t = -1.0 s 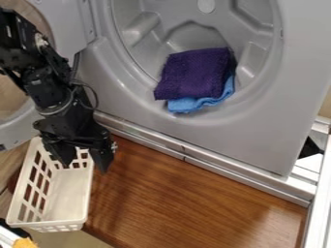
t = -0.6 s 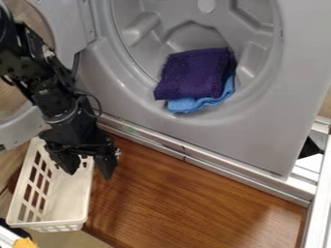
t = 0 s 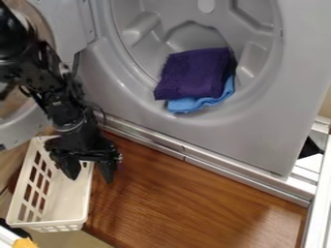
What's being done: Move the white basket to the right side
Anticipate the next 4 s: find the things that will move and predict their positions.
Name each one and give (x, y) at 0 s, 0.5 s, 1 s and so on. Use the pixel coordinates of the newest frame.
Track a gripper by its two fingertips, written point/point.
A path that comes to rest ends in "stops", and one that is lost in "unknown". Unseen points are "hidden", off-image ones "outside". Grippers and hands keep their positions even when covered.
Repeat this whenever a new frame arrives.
white plastic basket: (52, 184) (57, 182) (61, 179) (77, 182) (131, 186) (177, 205) (188, 208) stops
black robot gripper: (74, 180)/(110, 183) (86, 187)/(110, 189) (90, 185)/(103, 189) (99, 176)/(113, 182) (142, 168)/(159, 178) (198, 198)/(214, 203) (220, 212)/(238, 214) (209, 205)/(236, 209) (197, 198)/(234, 204)

